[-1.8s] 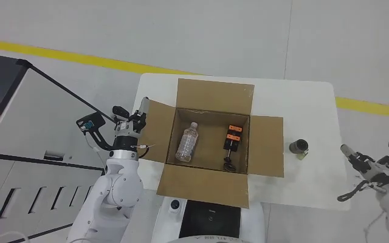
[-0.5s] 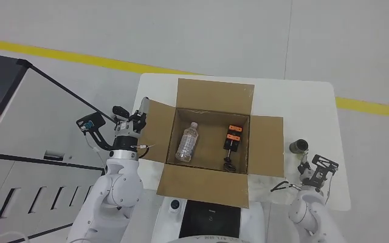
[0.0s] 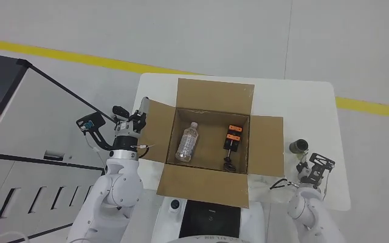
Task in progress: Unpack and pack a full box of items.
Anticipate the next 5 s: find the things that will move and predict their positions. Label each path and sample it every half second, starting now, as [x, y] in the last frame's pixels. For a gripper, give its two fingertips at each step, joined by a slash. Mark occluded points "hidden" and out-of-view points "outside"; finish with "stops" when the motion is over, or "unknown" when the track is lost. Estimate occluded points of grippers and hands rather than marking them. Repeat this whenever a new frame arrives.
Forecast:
small metal fitting: [302, 156] [302, 156] [302, 156] [305, 155] [324, 126] [278, 128] [236, 147] [237, 154] [238, 156] [238, 155] [240, 154]
robot's right gripper: [302, 155]/[317, 162] [297, 153]/[311, 159] [296, 153]/[309, 159] [306, 155]/[309, 157] [349, 140]/[353, 142] [261, 131]/[265, 130] [238, 141]/[249, 140] [274, 139]/[286, 140] [292, 155]/[288, 159] [281, 153]/[277, 157] [273, 155]/[273, 155]

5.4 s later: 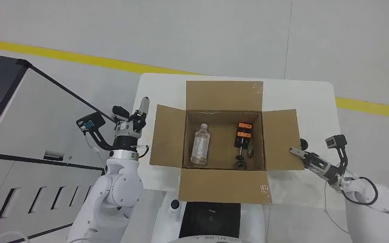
cardboard box: [224, 141] [233, 141] [236, 140] [236, 140] [236, 140] [234, 139] [228, 137] stops
clear plastic bottle: [201, 145] [211, 145] [214, 144] [210, 144] [210, 143] [208, 143] [202, 141] stops
black and orange vise: [243, 143] [250, 143] [253, 143] [253, 143] [253, 143] [251, 142] [246, 139] stops
small metal fitting: [250, 151] [258, 152] [261, 152] [261, 152] [261, 152] [259, 151] [253, 148] stops
dark metal cylinder: [298, 146] hidden hidden hidden hidden hidden hidden [300, 145] [308, 129] [302, 115] [254, 120]
robot's right gripper: [290, 148]/[290, 148] [305, 150]/[304, 151] [347, 150]/[359, 154] [307, 155]/[343, 160] [295, 150]/[323, 156] [286, 146]/[316, 150] [285, 139]/[312, 141] [292, 138]/[306, 140] [332, 128]/[347, 132] [286, 106]/[299, 102] [248, 116]/[261, 111]

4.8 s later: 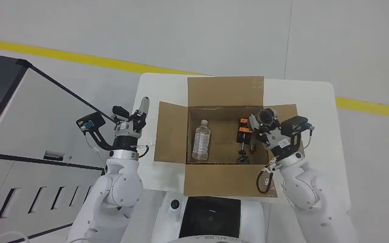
cardboard box: [227, 135] [227, 135] [227, 135] [227, 135] [227, 135] [227, 135] [227, 135] [229, 135] [234, 135] [239, 135] [248, 134]
clear plastic bottle: [201, 141] [201, 141] [201, 141] [201, 141] [201, 141] [201, 141] [201, 141] [203, 140] [206, 140] [212, 139] [226, 137]
black and orange vise: [244, 138] [244, 138] [244, 138] [244, 138] [244, 138] [244, 138] [244, 138] [246, 138] [250, 138] [254, 138] [263, 138]
small metal fitting: [252, 147] hidden hidden hidden hidden [252, 147] [252, 147] [254, 147] [258, 147] [263, 147] [271, 148]
dark metal cylinder: [263, 118] [241, 123] [226, 129] [221, 129] [220, 127] [221, 128] [221, 128] [223, 127] [225, 127] [232, 126] [247, 125]
robot's right gripper: [248, 116]/[262, 110] [228, 122]/[240, 119] [215, 130]/[226, 126] [212, 131]/[225, 127] [221, 130]/[249, 121] [313, 130]/[342, 137] [315, 138]/[338, 147] [294, 135]/[301, 144] [290, 137]/[287, 139] [310, 141]/[310, 141] [325, 142]/[316, 143]

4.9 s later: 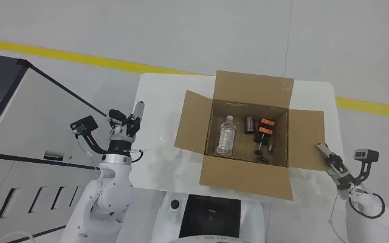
clear plastic bottle: [226, 137] [225, 137] [218, 135] stops
small metal fitting: [271, 148] [271, 148] [271, 148] [271, 148] [271, 147] [268, 147] [266, 146] [264, 145] [263, 145] hidden hidden
dark metal cylinder: [249, 125] [239, 125] [243, 125] [245, 125] [242, 125] [241, 124] [239, 123] [238, 123] stops
robot's right gripper: [319, 143]/[316, 143] [376, 150]/[355, 150] [378, 151]/[361, 153] [356, 152]/[352, 155] [313, 156]/[326, 154] [321, 150]/[324, 142] [316, 150]/[310, 139] [315, 144]/[298, 135] [301, 135]/[286, 129] [259, 122]/[263, 124] [245, 124]/[258, 129]

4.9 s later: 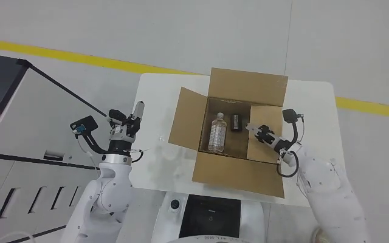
robot's left gripper: [116, 111]/[143, 102] [116, 111]/[143, 101] [100, 117]/[117, 97] [98, 114]/[128, 105] [127, 121]/[160, 122] [155, 114]/[190, 125] [180, 119]/[214, 134] [200, 132]/[234, 151] [200, 133]/[233, 152] [225, 131]/[258, 155] [224, 124]/[258, 144]
robot's right gripper: [245, 125]/[259, 130] [268, 113]/[264, 113] [372, 110]/[321, 103] stops

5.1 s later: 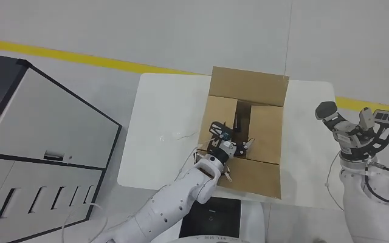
robot's left gripper: [224, 123]/[257, 141] [220, 119]/[252, 131] [225, 116]/[259, 127] [183, 125]/[219, 139] [146, 162]/[178, 171] [153, 167]/[185, 176] [153, 167]/[184, 176] [153, 167]/[184, 176] [153, 167]/[184, 176] [155, 163]/[187, 173] [169, 150]/[201, 166]
robot's right gripper: [371, 110]/[321, 103] [371, 110]/[321, 103] [371, 110]/[321, 103] [354, 72]/[330, 76] [302, 78]/[311, 90] [285, 81]/[296, 87] [271, 99]/[282, 90] [259, 113]/[262, 97] [261, 107]/[255, 107] [257, 110]/[253, 111] [257, 111]/[253, 111]

